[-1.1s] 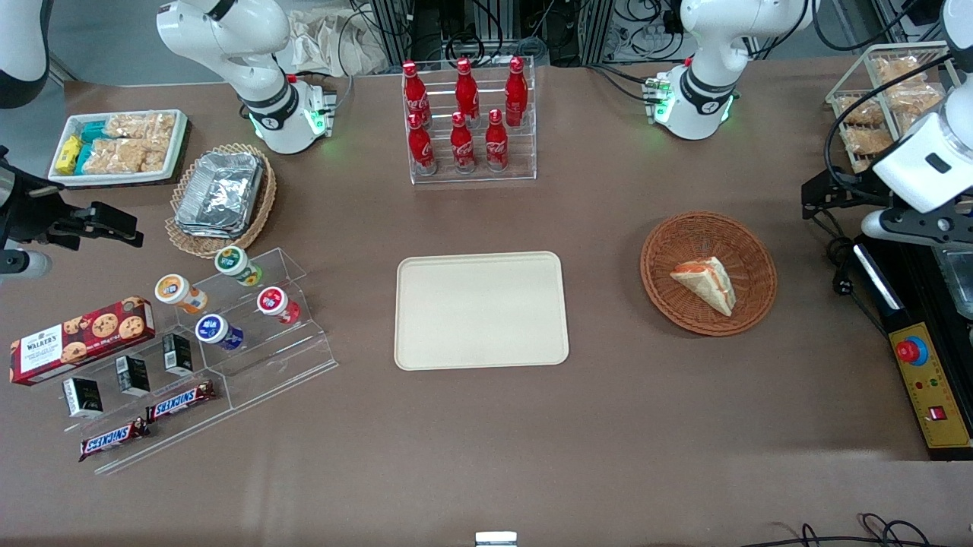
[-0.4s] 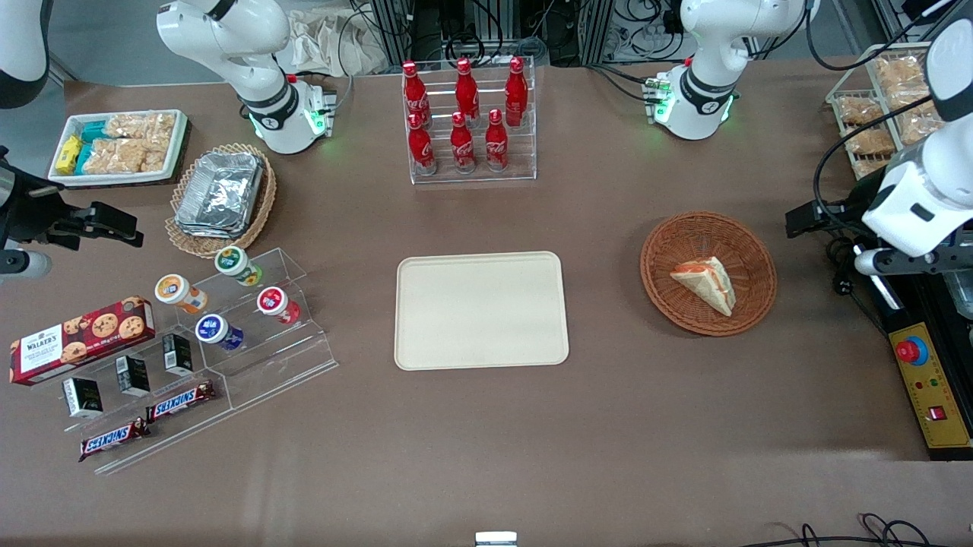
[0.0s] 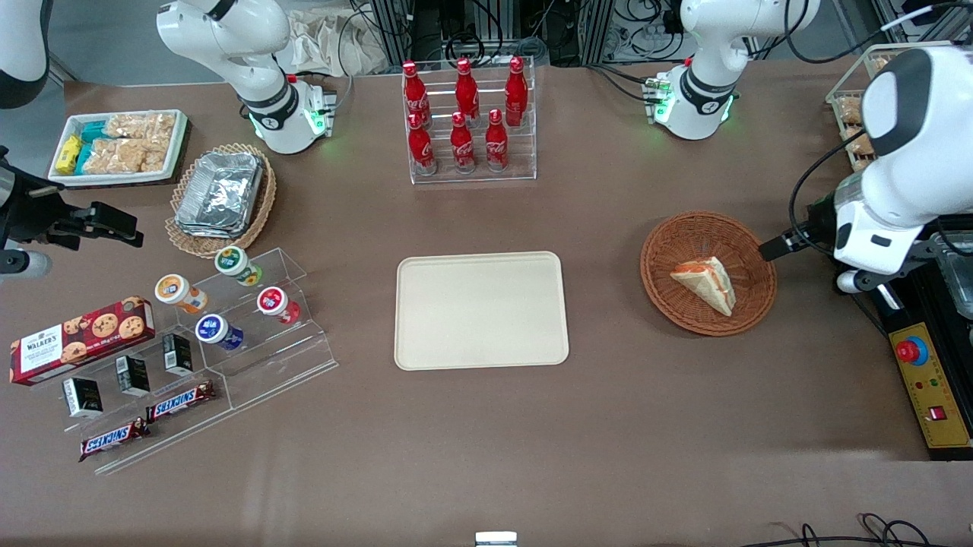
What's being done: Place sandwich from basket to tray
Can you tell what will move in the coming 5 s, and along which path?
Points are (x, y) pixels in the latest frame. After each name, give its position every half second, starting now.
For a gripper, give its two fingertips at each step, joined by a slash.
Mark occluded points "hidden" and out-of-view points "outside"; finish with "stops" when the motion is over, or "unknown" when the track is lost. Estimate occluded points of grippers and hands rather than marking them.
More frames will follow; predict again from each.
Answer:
wrapped triangular sandwich: (705, 283) (705, 283) (705, 283) (705, 283) (708, 289) (718, 283) (640, 270) (542, 297) (538, 311) stops
gripper: (765, 254)/(810, 233) (728, 280)/(751, 245) (710, 295)/(727, 260) (699, 292)/(717, 261) (701, 288)/(709, 274) (713, 279)/(720, 270) (627, 252)/(638, 245) (530, 270)/(541, 267) (529, 292)/(540, 291) (531, 291)/(541, 290) (534, 296)/(550, 294)

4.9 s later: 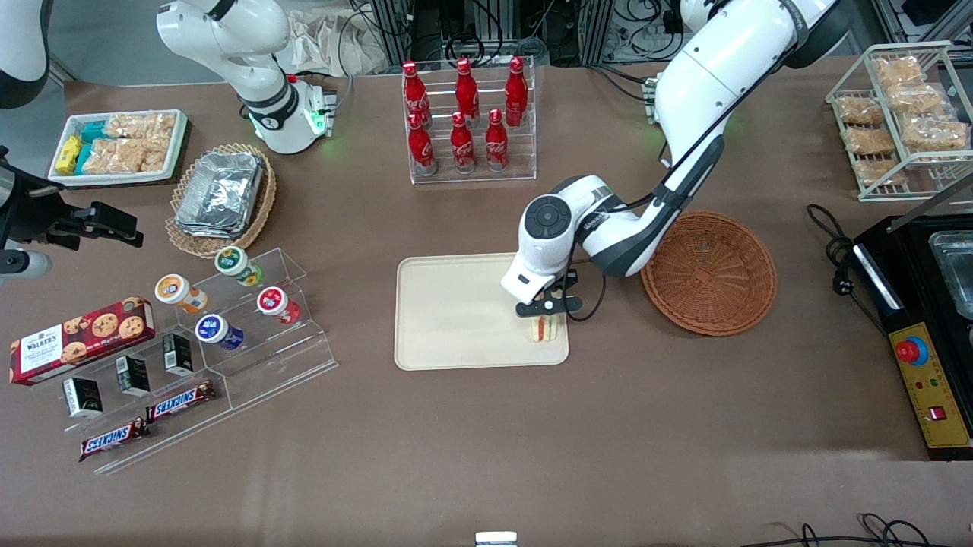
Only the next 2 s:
gripper: (536, 295)/(547, 293) (528, 304)/(569, 297) (582, 278)/(631, 263) (697, 234)/(755, 225) (794, 203)/(856, 205)

